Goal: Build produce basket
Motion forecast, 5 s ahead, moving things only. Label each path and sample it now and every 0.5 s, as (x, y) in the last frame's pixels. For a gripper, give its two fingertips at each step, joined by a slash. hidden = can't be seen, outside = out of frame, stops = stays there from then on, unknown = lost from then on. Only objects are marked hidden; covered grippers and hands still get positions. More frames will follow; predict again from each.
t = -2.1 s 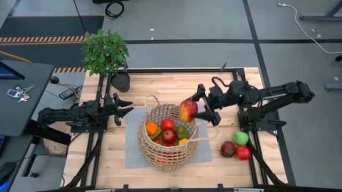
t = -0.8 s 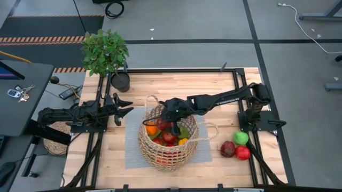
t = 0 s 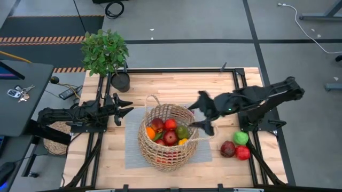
dark red apple: (228, 149) (228, 149) (228, 149) (228, 149) (228, 149) hidden hidden hidden (221, 114) (203, 103) (187, 106)
robot's right gripper: (188, 126)/(187, 110) (216, 122)/(222, 111) (226, 143)/(232, 132) (223, 152)/(229, 141) (223, 153)/(229, 142) (223, 154)/(229, 143) (224, 152)/(228, 143) (223, 138)/(228, 130) (216, 114)/(223, 105) (197, 102)/(204, 92) (185, 106)/(189, 94)

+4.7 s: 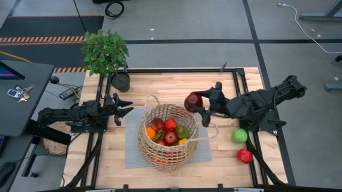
dark red apple: (193, 103) (183, 109) (174, 110) (164, 117) (163, 124) (167, 124) stops
robot's right gripper: (189, 105)/(194, 93) (179, 116)/(181, 102) (171, 120)/(169, 112) (163, 125)/(160, 115) (161, 134)/(158, 123) (165, 126)/(164, 110) (193, 109)/(198, 95) (211, 122)/(216, 108) (223, 131)/(229, 117) (229, 151)/(237, 138) (237, 159)/(245, 148)

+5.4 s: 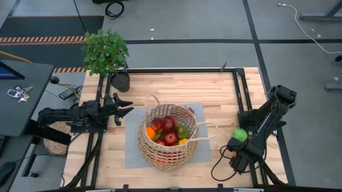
red pomegranate: (245, 156) (246, 158) (243, 160) (216, 169) (198, 152) (180, 135) (175, 125) (175, 120) (170, 120) (162, 124) (162, 126)
robot's right gripper: (239, 161)/(248, 149) (242, 165)/(250, 153) (240, 165)/(246, 155) (216, 177)/(218, 165) (194, 172)/(190, 156) (179, 146)/(179, 129) (175, 133)/(175, 118) (176, 125)/(174, 117) (173, 125)/(169, 115) (162, 131)/(158, 119) (161, 133)/(158, 118)

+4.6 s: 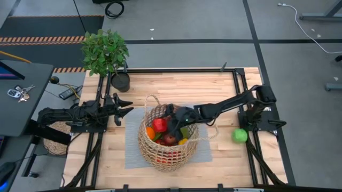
dark red apple: (170, 124) (175, 121) (179, 119) stops
red pomegranate: (160, 125) (163, 126) (168, 126) stops
robot's right gripper: (162, 132)/(158, 119) (161, 131)/(158, 116) (175, 116)/(176, 100) (208, 110)/(213, 99) (221, 125)/(228, 116) (228, 131)/(237, 122) (234, 137)/(243, 128) (238, 141)/(247, 132) (232, 142)/(239, 132) (234, 152)/(240, 141) (229, 138)/(240, 129)

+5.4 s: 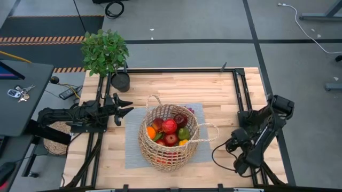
green apple: hidden (236, 135) (233, 135) (223, 143) (207, 154) (183, 141) (167, 119) (165, 105) (160, 91) (165, 99) (167, 111)
robot's right gripper: (234, 137)/(247, 132) (230, 139)/(243, 133) (228, 138)/(239, 133) (220, 148)/(228, 138) (209, 168)/(211, 150) (183, 150)/(182, 132) (171, 130)/(166, 115) (171, 122)/(160, 111) (167, 80)/(158, 78) (166, 105)/(170, 100) (166, 118)/(168, 109)

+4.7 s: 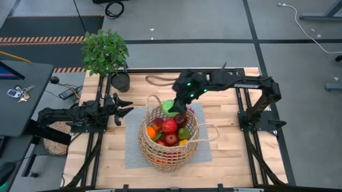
green apple: (170, 108) (165, 113) (159, 117) (154, 121) stops
purple grapes: (188, 112) (188, 112) (188, 112) (188, 112) (188, 112) (188, 112) (188, 112) (188, 112) (188, 111) (187, 111) (186, 100)
robot's right gripper: (169, 111)/(173, 103) (164, 123)/(164, 113) (160, 124)/(161, 113) (168, 101)/(172, 89) (186, 101)/(189, 92) (189, 112)/(188, 102) (189, 117)/(188, 108) (185, 115)/(184, 105) (185, 114)/(184, 106) (185, 113)/(185, 108) (186, 103)/(187, 98)

